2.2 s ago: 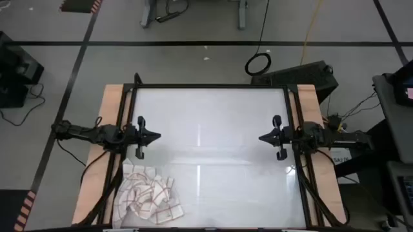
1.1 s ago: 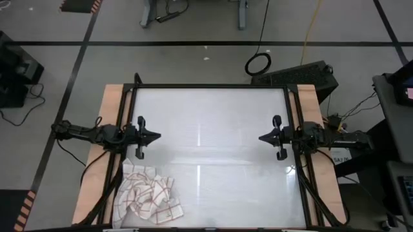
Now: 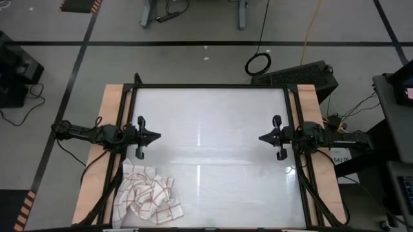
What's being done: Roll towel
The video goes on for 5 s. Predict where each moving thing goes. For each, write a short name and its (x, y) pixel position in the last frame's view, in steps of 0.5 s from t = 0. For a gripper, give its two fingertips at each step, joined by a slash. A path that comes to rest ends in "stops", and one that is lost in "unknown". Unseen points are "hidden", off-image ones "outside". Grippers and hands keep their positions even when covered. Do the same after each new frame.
robot's left gripper: (161, 136)/(161, 137) (161, 136)/(161, 137) (161, 136)/(161, 137) (156, 133)/(156, 133) (137, 116)/(137, 116) (153, 119)/(153, 119) (168, 130)/(168, 132) (170, 131)/(170, 132) (166, 143)/(166, 145) (159, 171)/(160, 181) (152, 179)/(154, 191)
robot's right gripper: (259, 139)/(259, 139) (259, 139)/(259, 139) (259, 139)/(259, 139) (259, 138)/(259, 138) (258, 139)/(258, 139) (257, 140)/(257, 140) (258, 138)/(258, 138) (270, 120)/(270, 120) (239, 143)/(239, 143) (226, 156)/(226, 156) (222, 159)/(222, 159)

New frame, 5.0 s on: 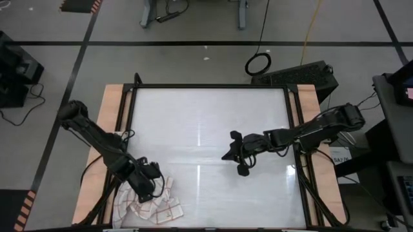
white and red checkered towel: (144, 195) (159, 187) (174, 174) (189, 146) (192, 146) (192, 145) (193, 148) (196, 150) (199, 151) (203, 152) (205, 153)
robot's left gripper: (152, 179)/(154, 191) (163, 182)/(163, 182) (180, 158)/(180, 159) (188, 139)/(188, 139) (188, 133)/(188, 134) (188, 135)/(188, 136) (188, 134)/(188, 135) (186, 125)/(190, 138) (192, 131)/(196, 143) (198, 127)/(202, 137) (203, 134)/(204, 139)
robot's right gripper: (222, 159)/(222, 159) (222, 162)/(222, 162) (218, 165)/(218, 165) (216, 153)/(217, 150) (226, 146)/(230, 135) (228, 143)/(233, 133) (227, 147)/(227, 146) (237, 140)/(237, 140) (241, 152)/(241, 152) stops

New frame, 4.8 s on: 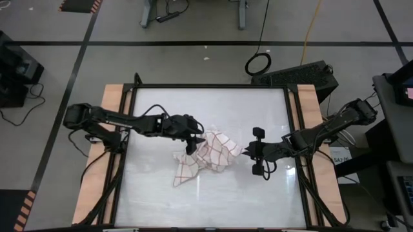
white and red checkered towel: (205, 153) (205, 153) (205, 153) (205, 153) (204, 145) (208, 143) (216, 144) (214, 157) (210, 159) (210, 158) (206, 159)
robot's left gripper: (203, 133)/(205, 140) (203, 133)/(204, 135) (198, 129)/(202, 137) (203, 136)/(204, 138) (198, 114)/(199, 115) (163, 101)/(163, 101) (157, 120)/(157, 121) (164, 128)/(164, 129) (168, 132)/(168, 133) (168, 123)/(170, 127) (201, 124)/(203, 138)
robot's right gripper: (240, 152)/(240, 152) (240, 152)/(240, 152) (240, 152)/(240, 152) (240, 152)/(240, 152) (242, 141)/(242, 141) (252, 124)/(252, 124) (264, 147)/(264, 147) (260, 172)/(260, 172) (254, 180)/(254, 180) (249, 179)/(249, 179) (236, 160)/(236, 160)

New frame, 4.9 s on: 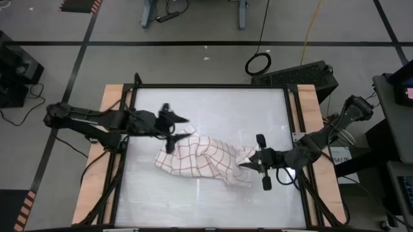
robot's left gripper: (192, 121)/(194, 135) (220, 138)/(220, 152) (225, 150)/(222, 163) (223, 145)/(221, 158) (233, 157)/(229, 170) (222, 149)/(220, 155) (221, 147)/(220, 150) (218, 148)/(217, 151) (207, 143)/(207, 144) (192, 147)/(192, 147) (202, 129)/(201, 137)
robot's right gripper: (239, 164)/(239, 164) (229, 160)/(229, 160) (231, 184)/(231, 184) (244, 195)/(244, 195) (243, 195)/(243, 195) (244, 195)/(244, 195) (243, 193)/(243, 193) (243, 193)/(243, 193) (240, 173)/(240, 172) (243, 171)/(243, 164) (244, 172)/(244, 172)

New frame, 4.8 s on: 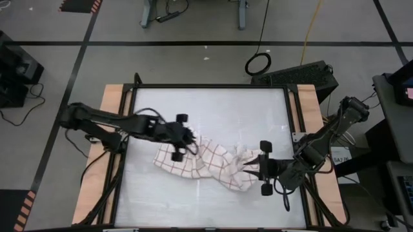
white and red checkered towel: (207, 161) (207, 161) (207, 162) (206, 162) (206, 162) (211, 148) (215, 125) (215, 125) (211, 143) (207, 159) (206, 166)
robot's left gripper: (197, 138)/(197, 141) (203, 135)/(201, 143) (202, 147)/(202, 147) (198, 154)/(198, 154) (194, 156)/(194, 156) (197, 134)/(196, 135) (195, 94)/(195, 95) (192, 119)/(192, 120) (184, 156)/(184, 157) (183, 169)/(180, 176) (185, 123)/(188, 132)
robot's right gripper: (244, 171)/(244, 166) (242, 174)/(242, 173) (234, 164)/(234, 163) (214, 158)/(215, 150) (213, 166)/(212, 161) (229, 144)/(229, 144) (243, 91)/(243, 91) (242, 124)/(242, 124) (239, 171)/(239, 171) (221, 197)/(221, 197) (222, 209)/(222, 209)

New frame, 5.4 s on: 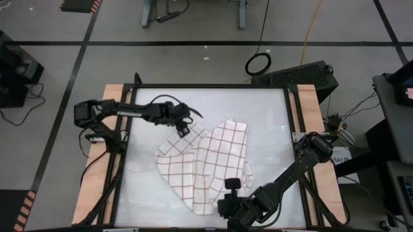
white and red checkered towel: (206, 166) (206, 167) (205, 168) (202, 156) (199, 144) (197, 137) (196, 137) (197, 144) (199, 143) (200, 142) (205, 147)
robot's left gripper: (181, 117)/(185, 124) (186, 118)/(189, 125) (188, 124)/(188, 124) (185, 111)/(185, 111) (173, 86)/(173, 86) (172, 83)/(172, 83) (171, 84)/(171, 84) (164, 75)/(164, 75) stops
robot's right gripper: (221, 205)/(221, 203) (225, 188)/(226, 181) (225, 164)/(226, 157) (213, 147)/(214, 141) (216, 143)/(217, 136) (229, 174)/(229, 169) (230, 172)/(231, 171) (238, 192)/(238, 191) (247, 189)/(247, 189) (244, 173)/(244, 173) (252, 188)/(252, 188)

